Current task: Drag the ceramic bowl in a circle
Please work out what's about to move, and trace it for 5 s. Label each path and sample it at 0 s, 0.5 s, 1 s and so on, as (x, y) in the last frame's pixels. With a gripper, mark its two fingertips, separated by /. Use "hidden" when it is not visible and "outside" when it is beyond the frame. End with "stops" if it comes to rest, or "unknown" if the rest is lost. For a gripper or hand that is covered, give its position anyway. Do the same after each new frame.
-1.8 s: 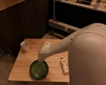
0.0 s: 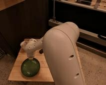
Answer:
green ceramic bowl: (30, 67) (32, 67) (33, 65) (34, 62) (35, 60) (36, 57) (36, 58) (36, 60) (37, 61) (37, 63) (37, 64)
robot's right gripper: (29, 58)/(29, 57) (31, 58)/(31, 57) (32, 56)/(32, 55) (31, 55)/(31, 54) (31, 53)/(31, 52) (35, 49)/(35, 48) (41, 45)/(41, 44) (50, 45)/(50, 44) (54, 47)/(54, 46) (54, 50)/(54, 49) (52, 52)/(52, 51)

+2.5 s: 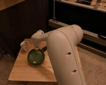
green ceramic bowl: (36, 57) (36, 58) (36, 60) (37, 61) (37, 63) (37, 64) (37, 66) (37, 67) (38, 69) (38, 70) (38, 71)
robot's right gripper: (35, 49)/(35, 48) (41, 45)/(41, 44) (50, 45)/(50, 44) (54, 47)/(54, 46) (54, 50)/(54, 49) (52, 52)/(52, 51) (51, 55)/(51, 54) (47, 59)/(47, 59) (44, 61)/(44, 60) (39, 63)/(39, 63) (36, 62)/(36, 61)

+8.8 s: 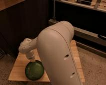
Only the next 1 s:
green ceramic bowl: (35, 70) (32, 69) (32, 67)
robot's right gripper: (33, 61)/(33, 60) (30, 60)/(30, 59) (31, 57)/(31, 56)

